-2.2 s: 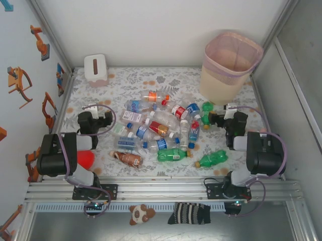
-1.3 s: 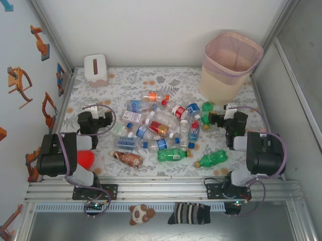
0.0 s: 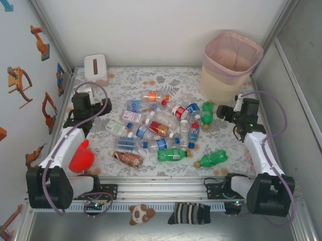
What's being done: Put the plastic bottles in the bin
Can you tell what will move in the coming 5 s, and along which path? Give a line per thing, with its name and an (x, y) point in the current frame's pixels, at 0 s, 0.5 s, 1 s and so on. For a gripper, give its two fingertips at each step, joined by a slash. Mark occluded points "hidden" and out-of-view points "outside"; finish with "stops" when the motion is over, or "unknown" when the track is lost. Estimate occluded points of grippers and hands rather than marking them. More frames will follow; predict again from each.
green plastic bottle with yellow cap: (212, 159) (212, 159) (212, 159) (212, 159) (211, 158) (213, 152) (222, 113) (230, 75) (233, 48) (233, 50) hidden
robot's left gripper: (89, 105)/(107, 102) (89, 106)/(107, 104) (83, 111)/(100, 107) (79, 110)/(96, 106) (80, 111)/(97, 107) (83, 112)/(99, 107) (84, 111)/(100, 107) (85, 111)/(100, 106) stops
robot's right gripper: (220, 109)/(234, 112) (219, 127)/(228, 137) (213, 145)/(218, 160) (210, 148)/(214, 163) (210, 151)/(214, 165) (212, 152)/(216, 162) (222, 124)/(229, 133) (230, 79)/(240, 85) (233, 34)/(245, 37) (227, 52)/(238, 53) (226, 69)/(237, 70)

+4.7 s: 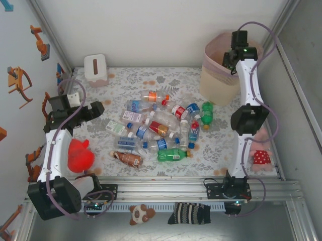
clear bottle with white and green label: (117, 129) (117, 129) (117, 129) (117, 129) (117, 129) (117, 129) (117, 129) (115, 126) (110, 109) (123, 91) (133, 94)
robot's left gripper: (86, 112)/(101, 107) (86, 113)/(101, 108) (86, 113)/(101, 108) (89, 114)/(104, 109) (93, 129)/(104, 118) (104, 131)/(114, 117) (109, 133)/(116, 121) (106, 129)/(112, 119) (101, 102)/(108, 93) (117, 75)/(123, 78) (133, 81)/(136, 93)
robot's right gripper: (227, 63)/(237, 64) (225, 69)/(238, 70) (225, 62)/(238, 64) (228, 55)/(242, 59) (227, 68)/(241, 72) (227, 71)/(241, 75) (229, 71)/(243, 75) (231, 73)/(245, 76) (217, 76)/(229, 78) (186, 86)/(193, 80) (160, 92)/(161, 80)

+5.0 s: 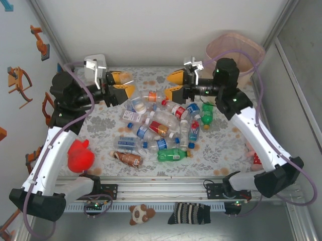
clear bottle with white and green label: (132, 94) (138, 92) (139, 91) (138, 95) (140, 93) (147, 87) (185, 56) (227, 37) (237, 49) (235, 57) hidden
robot's left gripper: (131, 78)/(134, 89) (137, 79)/(139, 92) (141, 76)/(141, 90) (143, 85)/(141, 102) (143, 83)/(143, 100) (144, 79)/(145, 95) (134, 74)/(142, 91) (134, 83)/(144, 94) (132, 85)/(142, 95) (130, 87)/(142, 95) (129, 89)/(141, 96)
robot's right gripper: (165, 92)/(167, 80) (151, 103)/(150, 84) (144, 100)/(143, 81) (145, 104)/(143, 86) (144, 109)/(142, 93) (148, 104)/(147, 92) (169, 74)/(175, 68) (223, 33)/(233, 37) (231, 51)/(242, 53) (227, 66)/(238, 67) (230, 72)/(241, 71)

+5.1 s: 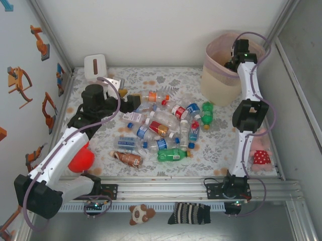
brown Nescafe bottle: (128, 159) (128, 159) (128, 159) (128, 159) (128, 159) (127, 158) (123, 150) (123, 136) (133, 115) (145, 102) (150, 98)
robot's left gripper: (128, 91)/(140, 97) (119, 101)/(133, 101) (103, 129)/(114, 119) (101, 152)/(109, 142) (108, 159)/(114, 150) (110, 159)/(114, 152) (107, 154)/(109, 149) (106, 122)/(109, 118) (127, 86)/(130, 88) (142, 80)/(143, 86) (146, 78)/(146, 85)
robot's right gripper: (229, 72)/(242, 71) (230, 61)/(244, 61) (223, 55)/(239, 55) (220, 64)/(237, 64) (217, 66)/(233, 66) (214, 67)/(231, 66) (216, 65)/(233, 65) (200, 71)/(213, 69) (180, 82)/(187, 76) (161, 101)/(163, 88) (149, 111)/(150, 97)

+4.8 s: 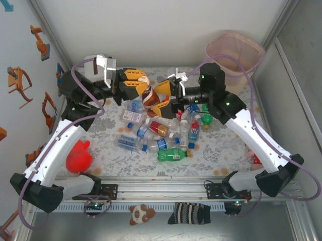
brown Nescafe bottle: (150, 98) (151, 98) (152, 94) (184, 55) (221, 37) (228, 42) (225, 54) hidden hidden hidden hidden
robot's left gripper: (146, 78)/(146, 85) (146, 79)/(146, 86) (141, 73)/(144, 90) (133, 76)/(141, 89) (134, 79)/(141, 89) (134, 80)/(141, 90) (136, 81)/(144, 90) (136, 81)/(144, 89) (134, 83)/(142, 90) (133, 86)/(141, 92) (122, 100)/(133, 99)
robot's right gripper: (153, 108)/(154, 92) (148, 113)/(148, 102) (149, 109)/(150, 98) (175, 70)/(181, 65) (217, 37)/(223, 42) (220, 44)/(224, 53) (213, 57)/(216, 65) (212, 60)/(216, 71) (215, 55)/(219, 67) (223, 41)/(229, 54) (229, 40)/(237, 53)

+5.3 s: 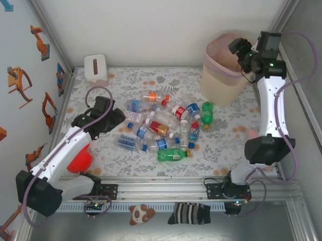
clear bottle with blue label and blue cap: (130, 143) (130, 143) (130, 144) (131, 143) (128, 137) (129, 117) (143, 99) (151, 97) (158, 101) stops
robot's left gripper: (110, 122)/(120, 116) (110, 144)/(118, 132) (120, 147)/(126, 134) (122, 145)/(126, 136) (117, 136)/(122, 128) (116, 110)/(122, 105) (134, 89)/(138, 91) (150, 90)/(150, 98) (154, 92)/(153, 100) (156, 92)/(155, 100) (156, 89)/(155, 101)
robot's right gripper: (231, 47)/(240, 59) (231, 54)/(240, 66) (231, 55)/(240, 67) (231, 55)/(241, 67) (230, 54)/(239, 65) (214, 53)/(221, 58) (189, 74)/(194, 67) (172, 98)/(173, 84) (162, 105)/(162, 92) (161, 107)/(161, 97) (161, 104)/(161, 97)

